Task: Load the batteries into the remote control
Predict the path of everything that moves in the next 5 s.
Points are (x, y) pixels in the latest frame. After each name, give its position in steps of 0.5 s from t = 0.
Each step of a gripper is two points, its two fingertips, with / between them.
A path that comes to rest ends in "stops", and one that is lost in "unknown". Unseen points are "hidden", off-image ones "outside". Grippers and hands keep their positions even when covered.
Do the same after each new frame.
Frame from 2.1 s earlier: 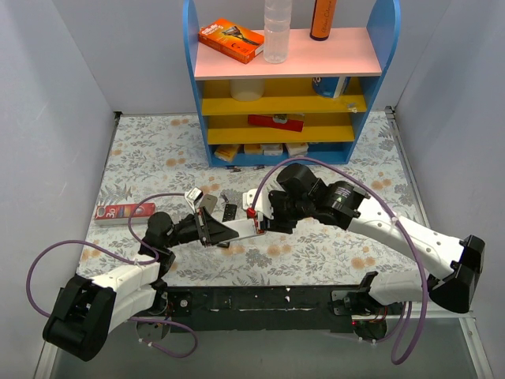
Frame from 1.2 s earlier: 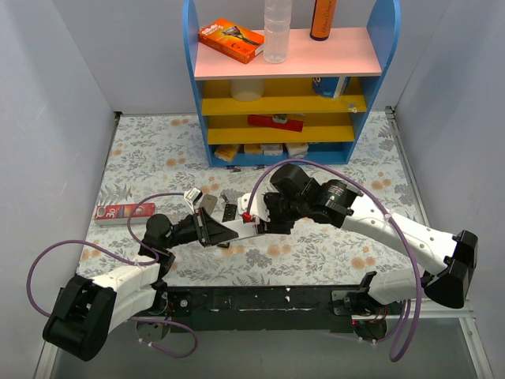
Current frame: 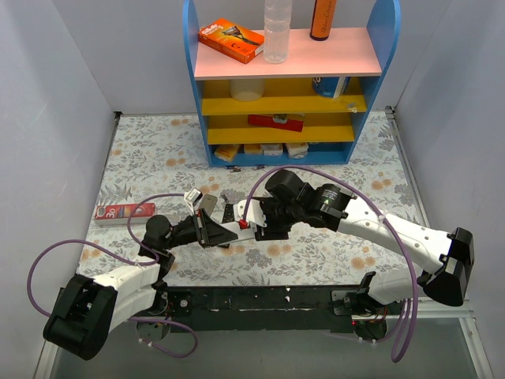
white battery cover: hidden hidden (260, 224) (259, 222) (258, 220) (258, 221) (257, 221) (257, 220) (257, 218) (259, 215) (260, 214)
robot's right gripper: (264, 235)/(260, 215) (263, 238)/(260, 214) (256, 232)/(257, 206) (263, 220)/(276, 210) (257, 215)/(271, 208) (254, 216)/(265, 211) (253, 220)/(262, 215) (254, 222)/(263, 218) (256, 220)/(267, 216) stops

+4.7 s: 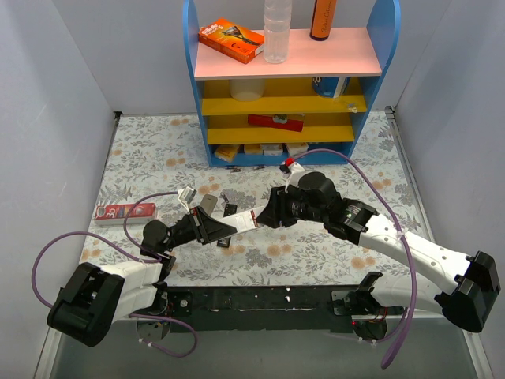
robot's right gripper: (257, 218)/(266, 215) (257, 219)/(264, 217) (256, 219)/(265, 216) (257, 215)/(266, 212) (260, 215)/(265, 213) (261, 214)/(262, 213) (259, 214)/(260, 214) (259, 219)/(259, 219) stops

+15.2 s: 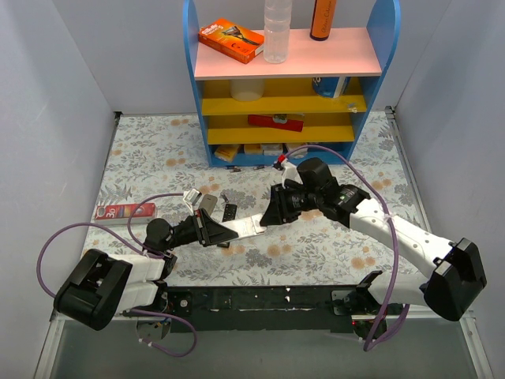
robot's right gripper: (260, 223)/(263, 221) (260, 225)/(263, 223) (260, 224)/(263, 223) (259, 224)/(262, 223) (259, 222)/(263, 221) (260, 222)/(263, 221) (258, 222)/(263, 221) (256, 224)/(261, 223) (251, 229)/(261, 226) (250, 228)/(262, 223) (258, 220)/(269, 216)

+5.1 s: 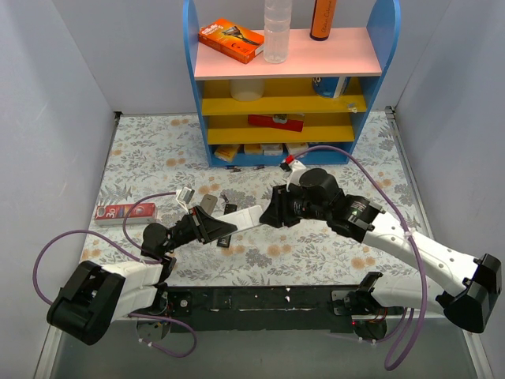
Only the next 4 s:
white battery cover: (256, 215) (256, 215) (255, 215) (254, 214) (253, 213) (251, 213) hidden hidden (265, 219)
robot's left gripper: (237, 226)/(237, 226) (237, 226)/(237, 226) (237, 226)/(236, 226) (236, 226)/(236, 225) (235, 225)/(235, 225) (234, 226)/(234, 225) (236, 225)/(236, 225) (236, 224)/(236, 224) (248, 228)/(249, 226)
robot's right gripper: (260, 219)/(267, 216) (261, 215)/(263, 214) (260, 215)/(262, 215) (260, 215)/(265, 214) (261, 214)/(261, 214) (257, 216)/(257, 216) (238, 239)/(238, 239) (240, 235)/(245, 232) (277, 218)/(292, 213)

